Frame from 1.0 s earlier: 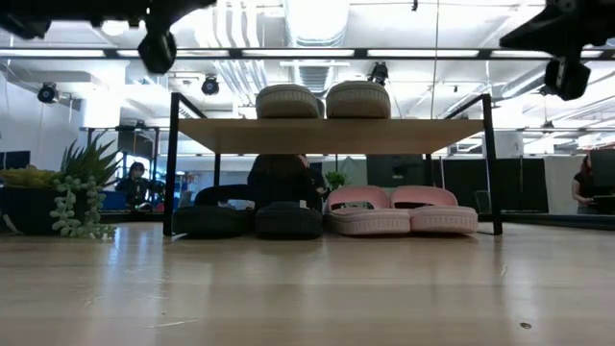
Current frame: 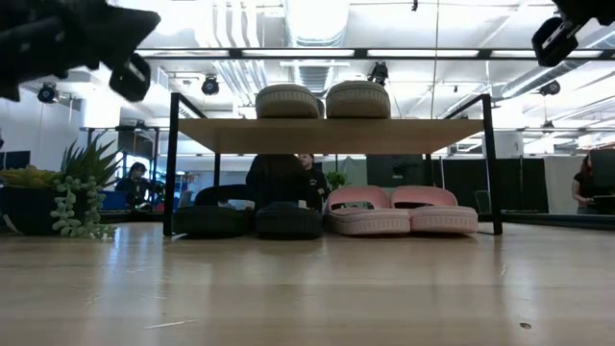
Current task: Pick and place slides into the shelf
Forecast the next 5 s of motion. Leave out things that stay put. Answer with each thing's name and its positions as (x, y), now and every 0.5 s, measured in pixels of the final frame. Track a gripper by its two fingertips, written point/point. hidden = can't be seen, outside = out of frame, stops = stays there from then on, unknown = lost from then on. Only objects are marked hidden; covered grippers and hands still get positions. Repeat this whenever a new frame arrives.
robot's left gripper: (154, 8)/(154, 8) (144, 32)/(144, 32) (145, 85)/(145, 85) (146, 82)/(146, 82) (144, 94)/(144, 94) (142, 99)/(142, 99) (147, 92)/(147, 92) (146, 92)/(146, 92) (146, 92)/(146, 92) (150, 94)/(150, 94) (150, 96)/(150, 96)
robot's right gripper: outside outside (540, 1)/(540, 1) (522, 34)/(522, 34) (548, 28)/(548, 28) (560, 36)/(560, 36) (507, 72)/(507, 72) (492, 92)/(492, 92) (505, 88)/(505, 88) stops

